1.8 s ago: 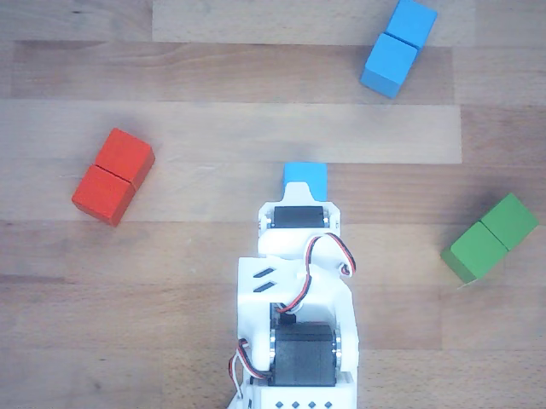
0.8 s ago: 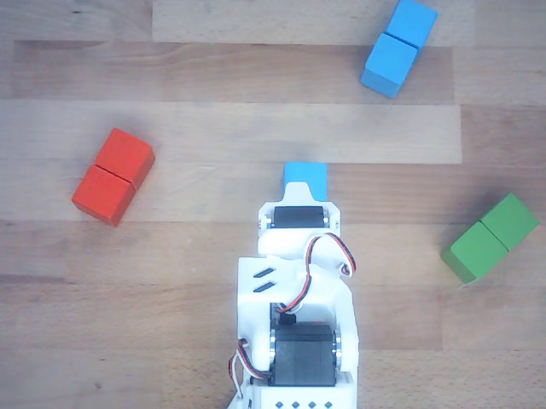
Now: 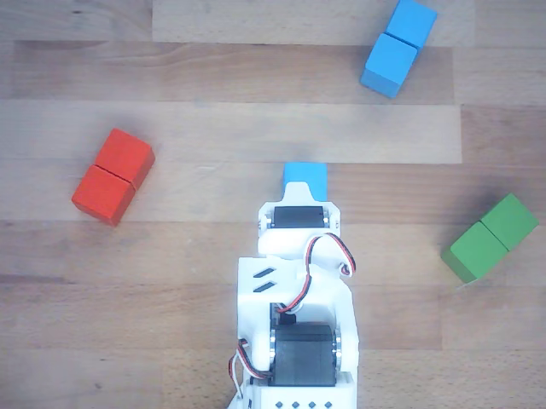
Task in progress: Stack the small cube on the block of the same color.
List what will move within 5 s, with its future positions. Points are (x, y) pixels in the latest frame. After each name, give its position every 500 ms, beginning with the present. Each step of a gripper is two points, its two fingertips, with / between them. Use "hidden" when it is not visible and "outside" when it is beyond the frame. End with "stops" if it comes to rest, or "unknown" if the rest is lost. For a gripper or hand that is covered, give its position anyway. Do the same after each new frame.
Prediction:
white robot gripper: (297, 184)/(297, 210) (298, 178)/(298, 204) (299, 172)/(299, 198) (298, 164)/(299, 197) (298, 155)/(299, 197) (298, 147)/(299, 196) (296, 121)/(299, 196) (297, 132)/(299, 206) (298, 144)/(299, 209) (305, 145)/(306, 200) (315, 143)/(314, 188)

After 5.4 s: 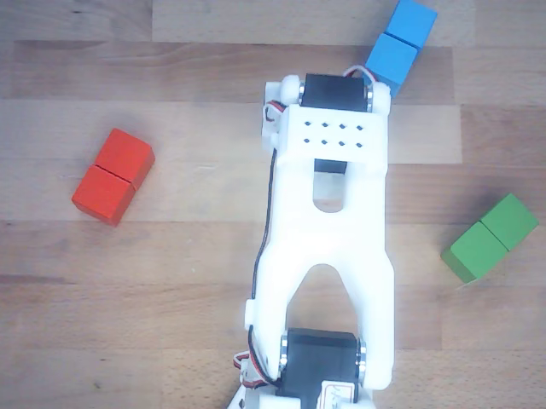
white robot gripper: (322, 141)/(320, 179) (355, 65)/(350, 104) (402, 20)/(392, 60) (396, 19)/(387, 58) (409, 22)/(399, 61) (407, 27)/(398, 67) (409, 20)/(398, 67) (426, 10)/(410, 71) (497, 36)/(471, 89) (433, 44)/(416, 106) (331, 115)/(327, 170)

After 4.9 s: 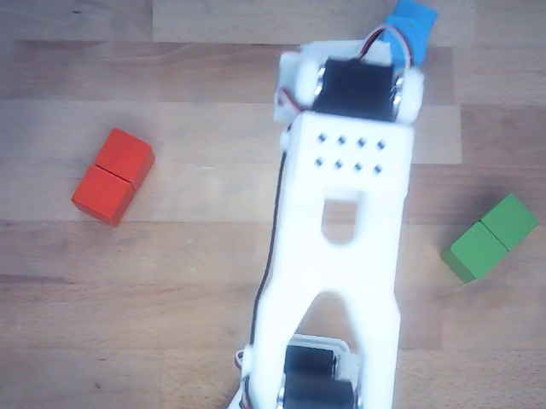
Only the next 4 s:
white robot gripper: (340, 102)/(334, 162) (297, 167)/(299, 201) (297, 172)/(298, 200) (297, 178)/(298, 205) (297, 197)/(297, 213) stops

